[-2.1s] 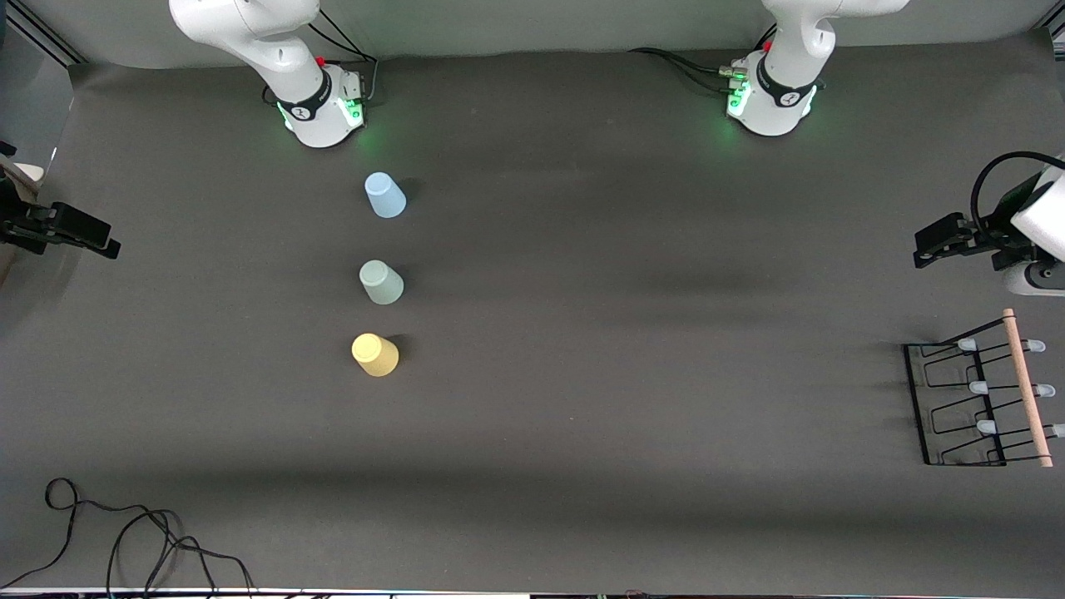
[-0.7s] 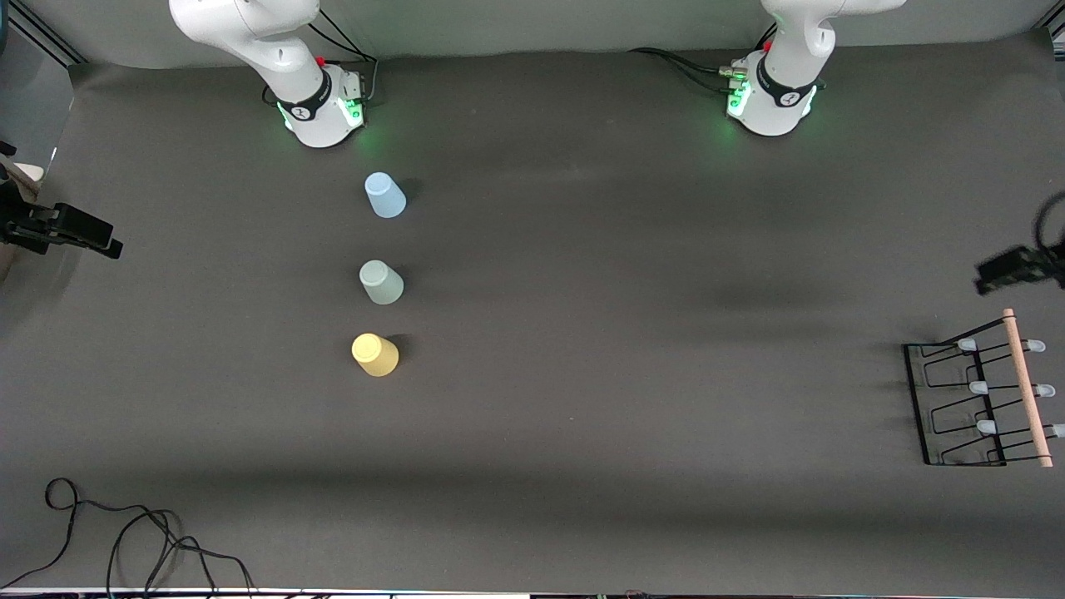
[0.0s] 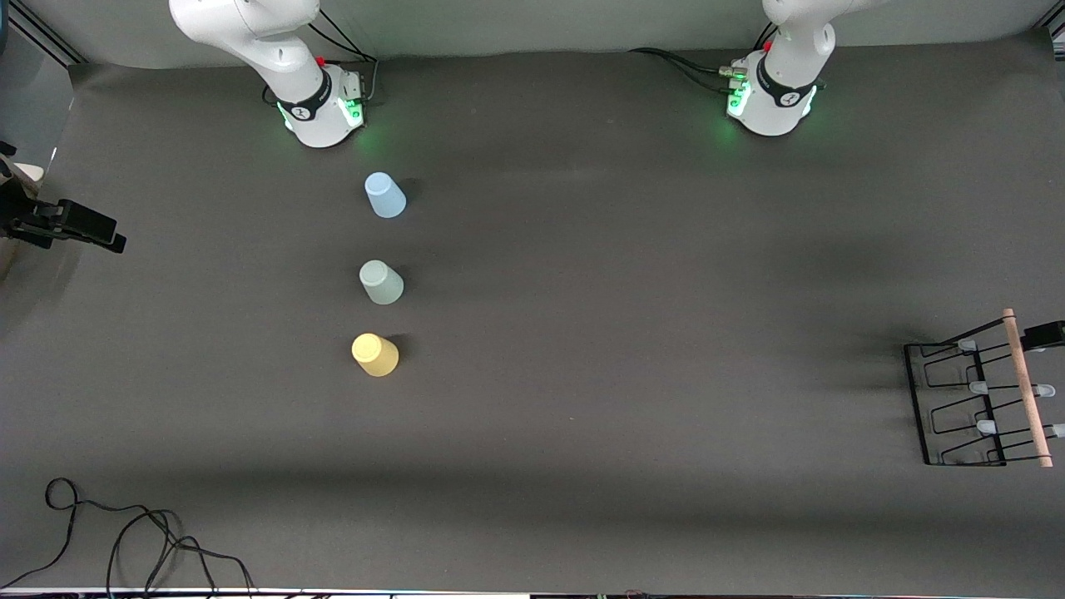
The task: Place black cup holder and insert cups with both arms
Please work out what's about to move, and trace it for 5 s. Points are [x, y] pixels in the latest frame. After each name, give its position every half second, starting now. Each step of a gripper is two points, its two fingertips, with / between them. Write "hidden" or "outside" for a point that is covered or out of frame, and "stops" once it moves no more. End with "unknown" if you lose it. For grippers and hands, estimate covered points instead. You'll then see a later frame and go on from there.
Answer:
black wire cup holder with wooden handle: [982, 396] [982, 396] [982, 396] [981, 396] [978, 393] [939, 380] [813, 364] [671, 330] [631, 324] [590, 317] [562, 312]
robot's left gripper: [1025, 344]/outside [1006, 359]/[1057, 360] [984, 382]/[1030, 387] [996, 394]/[1022, 398] [1009, 394]/[1020, 396] [972, 385]/[983, 386] [836, 369]/[846, 370] [660, 322]/[670, 323] [585, 297]/[594, 297] [567, 301]/[575, 301] [556, 302]/[564, 302]

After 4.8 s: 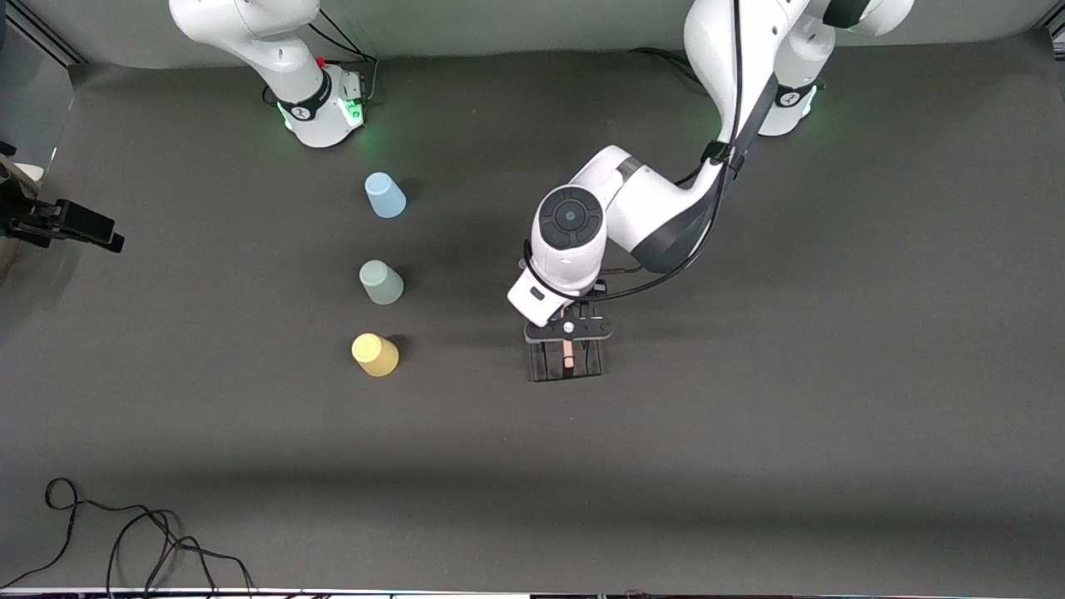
pale green cup: [381, 281] [381, 281] [381, 281] [381, 281] [381, 281] [381, 281] [381, 281] [381, 281] [381, 281] [387, 275] [400, 260]
robot's left gripper: [558, 304]/[567, 304] [551, 298]/[559, 297] [538, 303]/[579, 301] [597, 312]/[656, 306] [767, 316]/[836, 310] [874, 270]/[946, 266] [900, 275]/[970, 274] [888, 280]/[958, 281] stops
robot's right gripper: [52, 241]/[118, 245] [59, 240]/[125, 244] [83, 238]/[148, 240] [180, 239]/[243, 245] [252, 255]/[306, 263] [306, 261]/[352, 273] [333, 257]/[375, 268] [350, 265]/[390, 276] [353, 270]/[392, 280] [361, 277]/[389, 284] [370, 255]/[399, 264]

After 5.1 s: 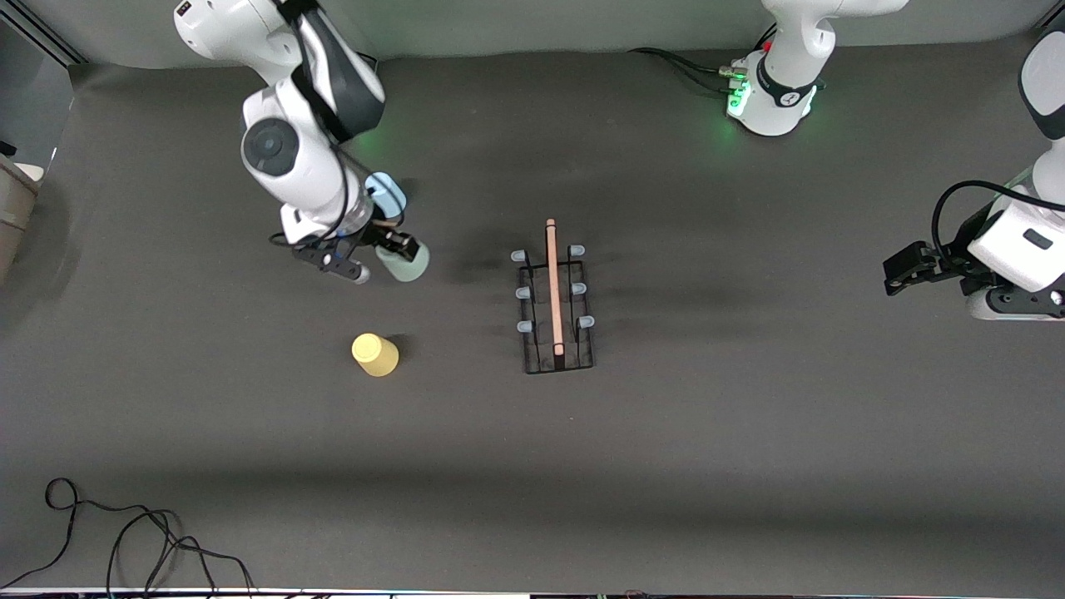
pale green cup: [403, 256] [464, 246] [509, 253] [519, 265] stops
yellow cup: [374, 354] [374, 354] [374, 354] [374, 354] [374, 354] [374, 354] [374, 354] [374, 354] [378, 354] [382, 350] [402, 332]
robot's right gripper: [381, 247]/[409, 257] [440, 228]/[468, 243] [495, 239]/[522, 256] [498, 245]/[531, 266] [458, 252]/[501, 274] [347, 314]/[395, 326] [334, 347]/[379, 354] [344, 354]/[387, 361] [356, 351]/[396, 355] [361, 347]/[391, 350] [383, 325]/[415, 332]

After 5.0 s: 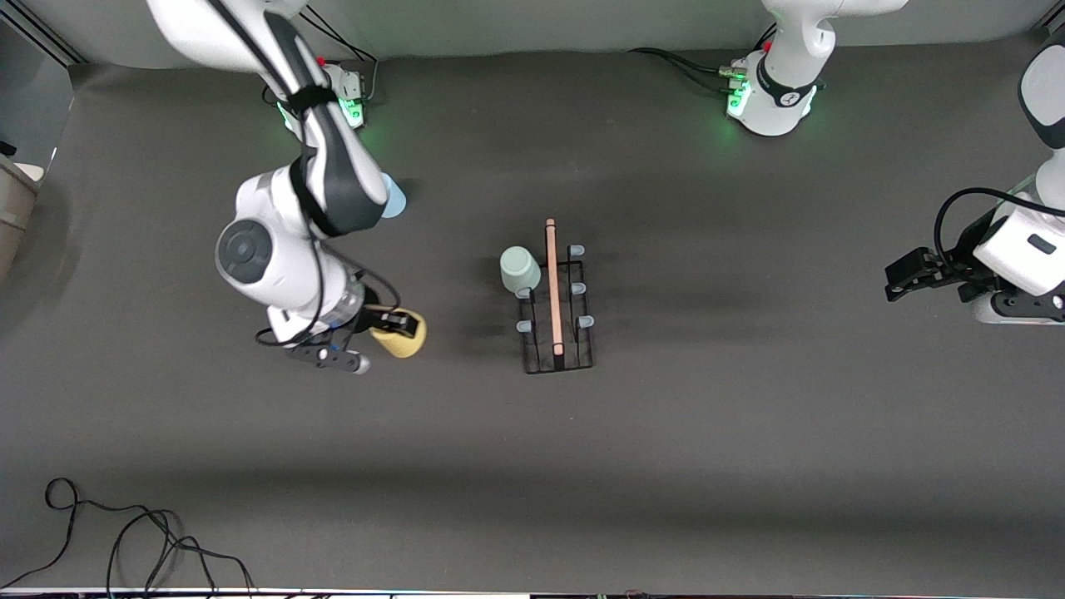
yellow cup: [398, 333] [473, 318] [514, 322] [526, 328] stops
robot's left gripper: [891, 295]/[958, 296] [892, 295]/[959, 296] [891, 295]/[958, 296] [892, 298]/[959, 299] [892, 299]/[959, 300] [894, 299]/[961, 300] [906, 300]/[973, 300] [901, 301]/[968, 301] [910, 279]/[980, 280] [939, 242]/[1018, 241] [934, 247]/[1011, 247]
robot's right gripper: [379, 326]/[411, 333] [455, 304]/[487, 317] [498, 308]/[529, 323] [500, 321]/[530, 336] [485, 320]/[526, 343] [373, 285]/[424, 303] [210, 244]/[269, 254] [119, 229]/[181, 236] [115, 234]/[179, 242] [107, 238]/[169, 244] [105, 232]/[167, 236]

